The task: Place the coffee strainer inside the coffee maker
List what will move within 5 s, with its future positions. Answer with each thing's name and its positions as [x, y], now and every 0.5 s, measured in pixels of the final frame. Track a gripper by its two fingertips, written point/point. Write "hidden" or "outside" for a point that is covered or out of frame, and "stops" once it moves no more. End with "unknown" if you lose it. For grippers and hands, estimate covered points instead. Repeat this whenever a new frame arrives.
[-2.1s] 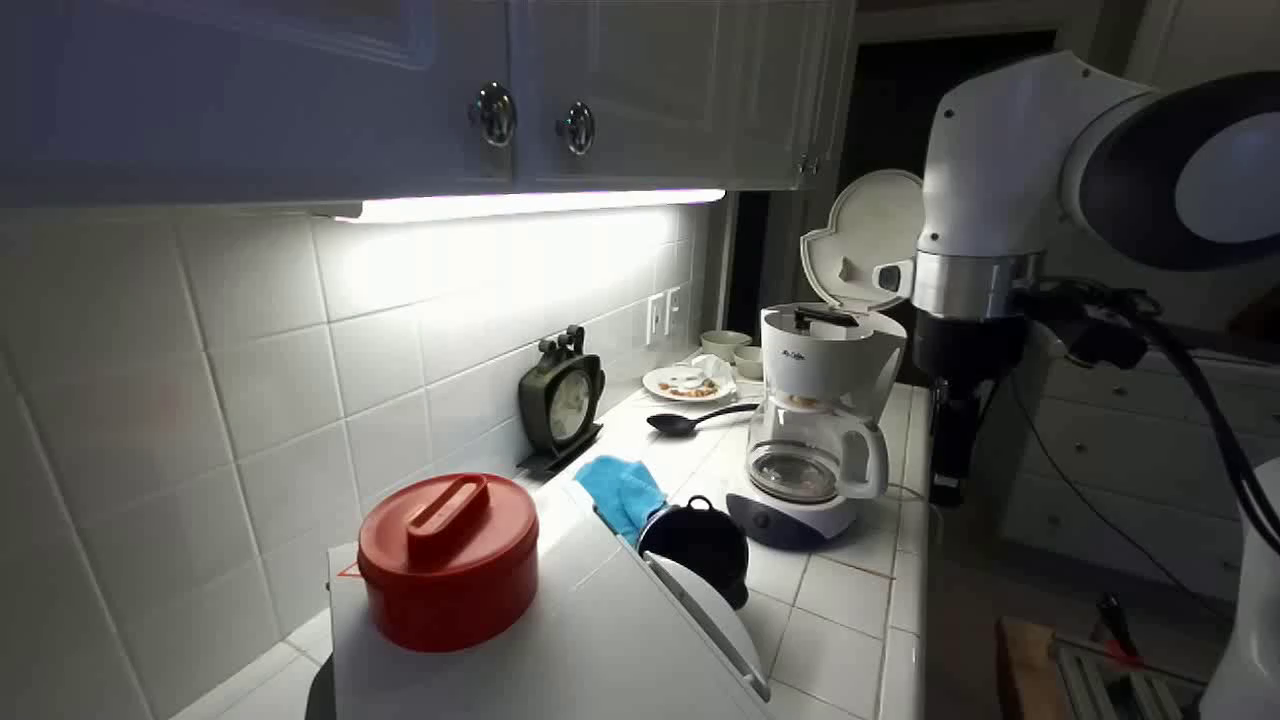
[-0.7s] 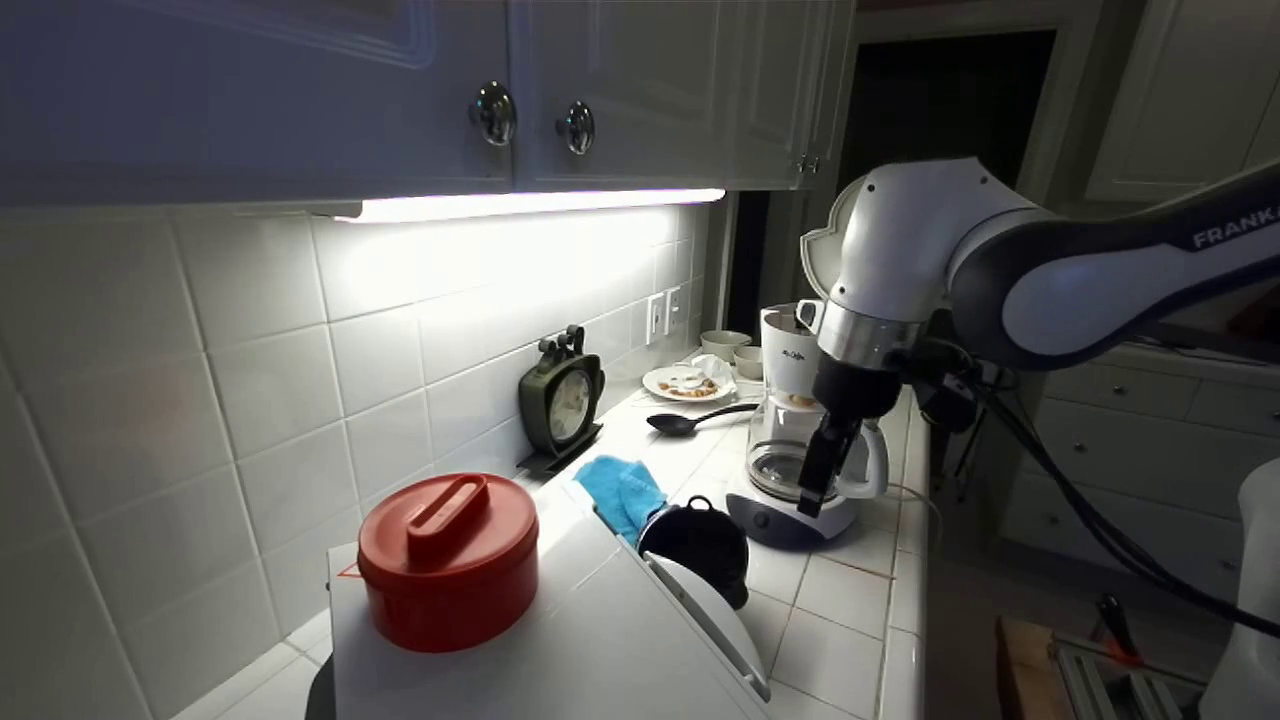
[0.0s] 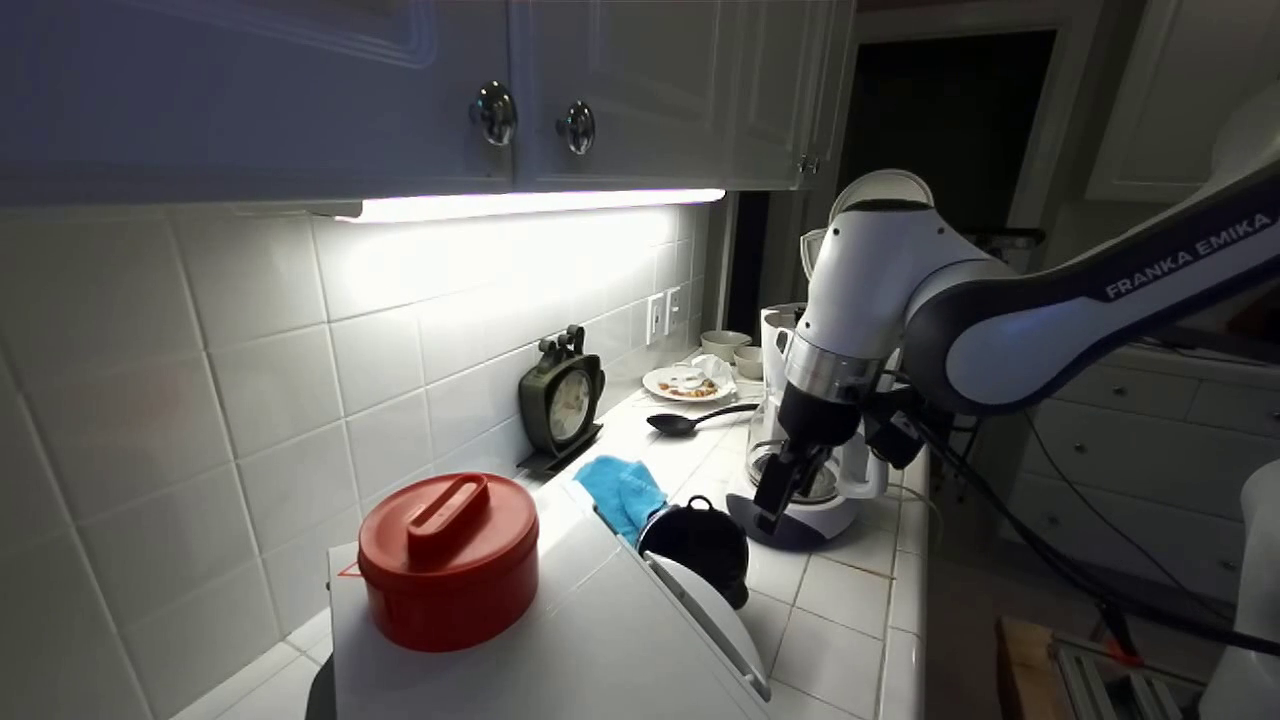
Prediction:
black coffee strainer basket: [694, 556] [694, 556] [694, 556] [704, 556] [742, 534] [774, 483] [804, 423] [826, 373] [832, 344] [838, 315] [842, 293]
gripper: [798, 492]/[766, 527] [773, 491]/[739, 522] [757, 524]/[730, 551] [747, 544]/[738, 554] [760, 511]/[757, 514] [818, 441]/[815, 443] [842, 386]/[838, 387] [850, 360]/[846, 361] [850, 338]/[846, 339] [867, 304]/[863, 304] [875, 285]/[871, 284]

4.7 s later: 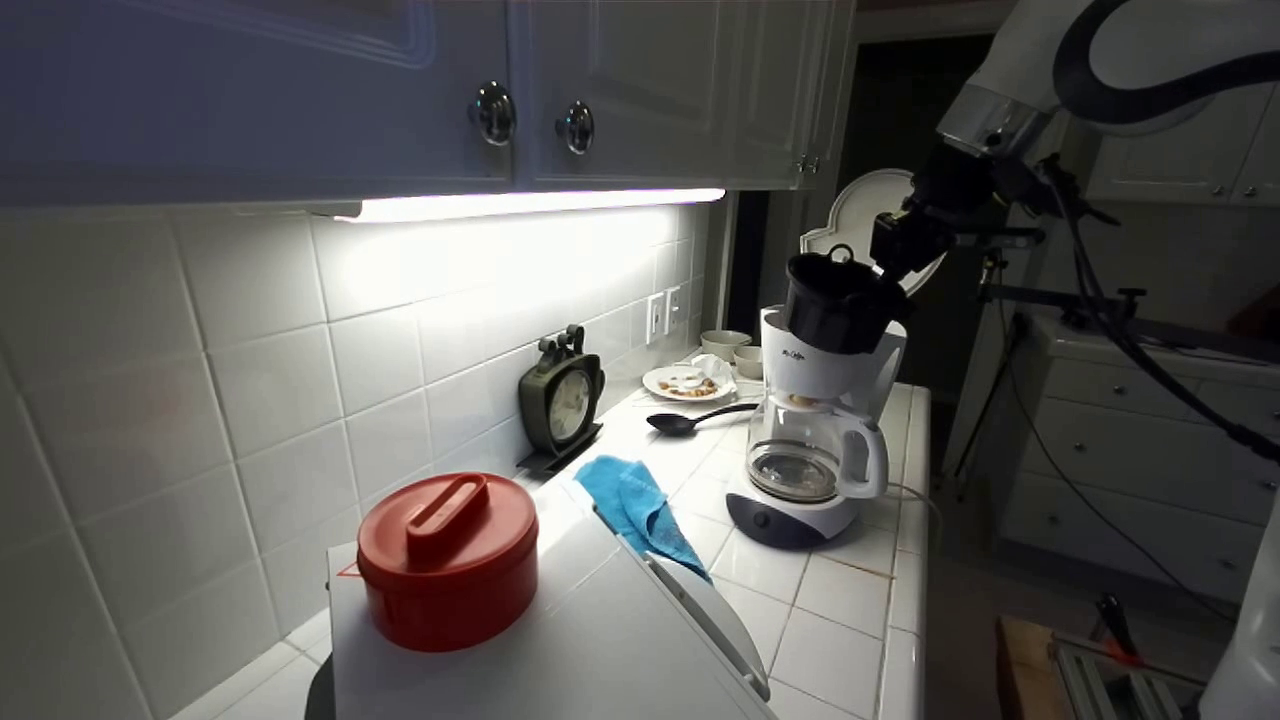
black coffee strainer basket: [842, 302] [842, 286] [840, 286] [827, 302] [816, 332] [816, 333] [814, 336] stops
gripper: [874, 296]/[870, 295] [878, 286]/[873, 285] [879, 290]/[874, 289] [870, 305]/[865, 303] [869, 318]/[852, 311] [883, 311]/[840, 293] [870, 314]/[841, 302] [853, 319]/[849, 317] [856, 319]/[841, 312] [892, 306]/[849, 290] [927, 287]/[877, 281]

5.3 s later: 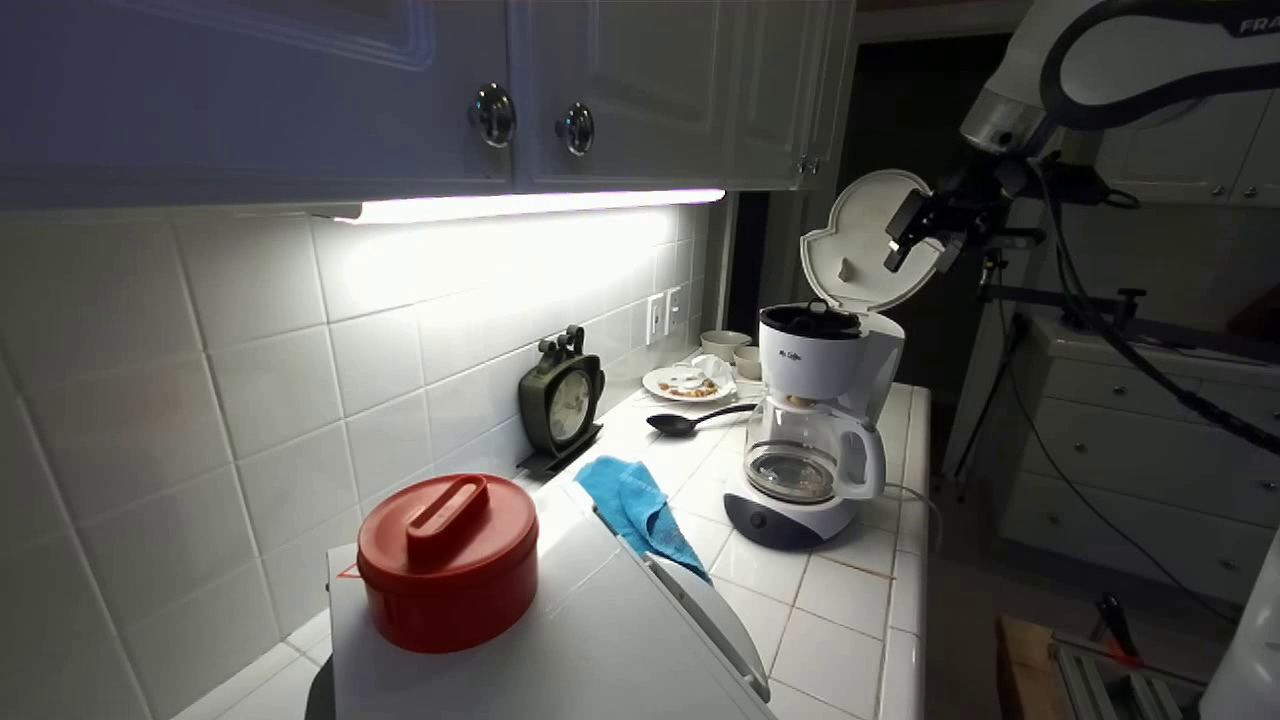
white coffee maker lid: [874, 240] [874, 240] [874, 240] [874, 240] [873, 239] [860, 239] [845, 250] [844, 259] [838, 282] [834, 310] [834, 310]
gripper: [939, 269]/[890, 268] [970, 232]/[924, 244] [973, 224]/[930, 236] [964, 247]/[925, 254] [925, 250]/[894, 245] [892, 254]/[867, 239] [880, 265]/[861, 250] [888, 269]/[876, 253] [882, 277]/[873, 262] [875, 285]/[868, 271] [905, 261]/[901, 251]

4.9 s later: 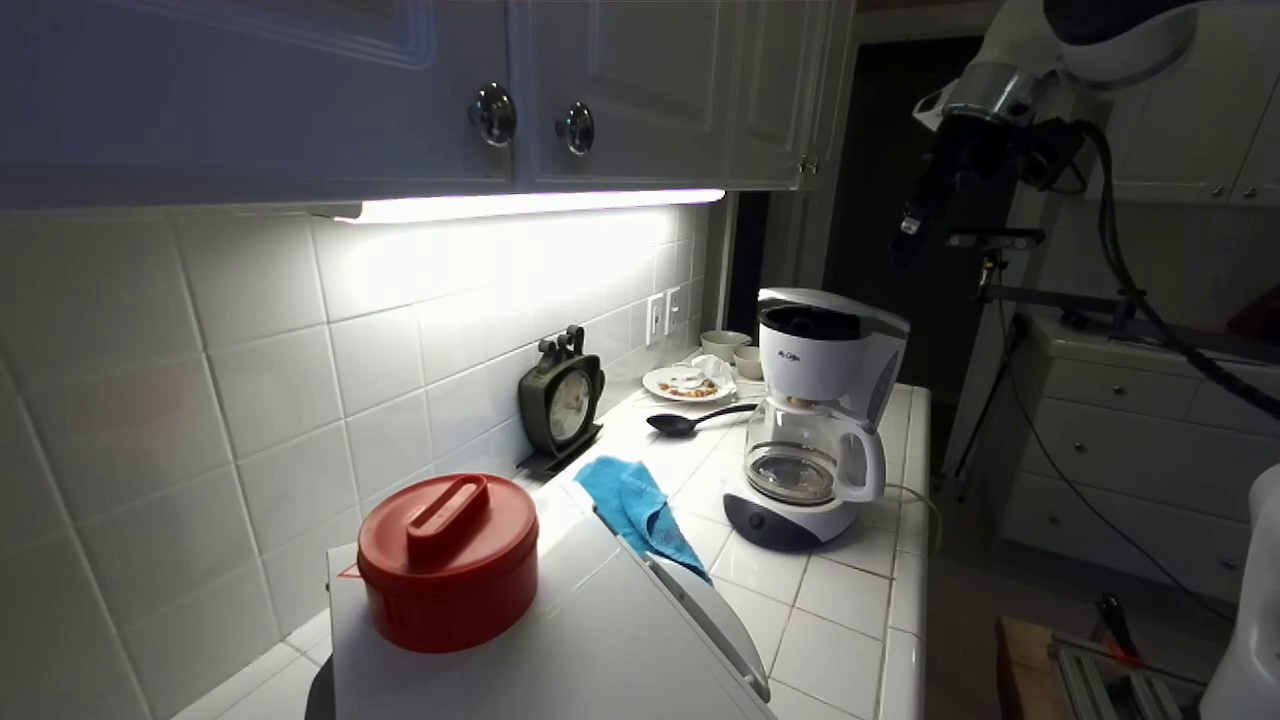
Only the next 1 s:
gripper: [898, 266]/[893, 255] [931, 238]/[926, 236] [931, 234]/[926, 234]

